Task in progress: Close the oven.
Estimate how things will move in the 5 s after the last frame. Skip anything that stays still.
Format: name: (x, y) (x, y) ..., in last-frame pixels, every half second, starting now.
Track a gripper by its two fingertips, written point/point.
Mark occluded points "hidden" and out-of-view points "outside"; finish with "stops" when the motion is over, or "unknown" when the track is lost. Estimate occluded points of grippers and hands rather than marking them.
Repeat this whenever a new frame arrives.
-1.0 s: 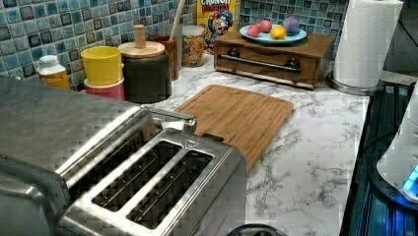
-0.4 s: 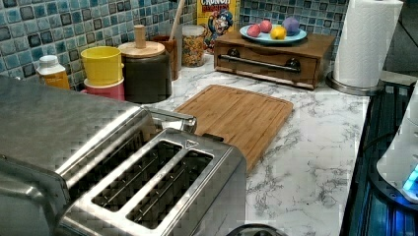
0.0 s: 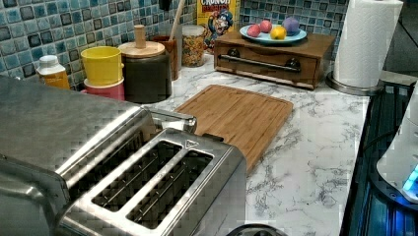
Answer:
silver toaster oven door: (124, 130) (124, 130) (124, 130) (124, 130) (124, 130) (124, 130) (124, 130) (124, 129) (121, 123) (111, 117) (100, 112)
black robot gripper: (163, 10)/(167, 10) (159, 44)/(163, 42) (153, 82)/(157, 81) (153, 103)/(157, 102) (156, 113)/(160, 111) (150, 118)/(153, 117) (150, 118)/(153, 117) (150, 115)/(153, 114) (150, 101)/(153, 100) (124, 87)/(128, 86) (91, 75)/(97, 74)

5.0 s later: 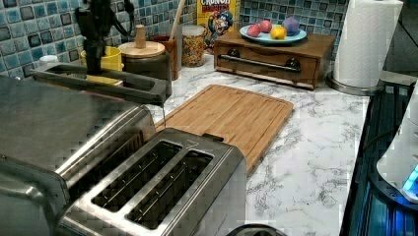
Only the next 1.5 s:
silver toaster oven door: (100, 112) (89, 111) stops
black robot gripper: (91, 75)/(97, 74) (60, 84)/(65, 83) (59, 82)/(64, 81) (72, 62)/(77, 61)

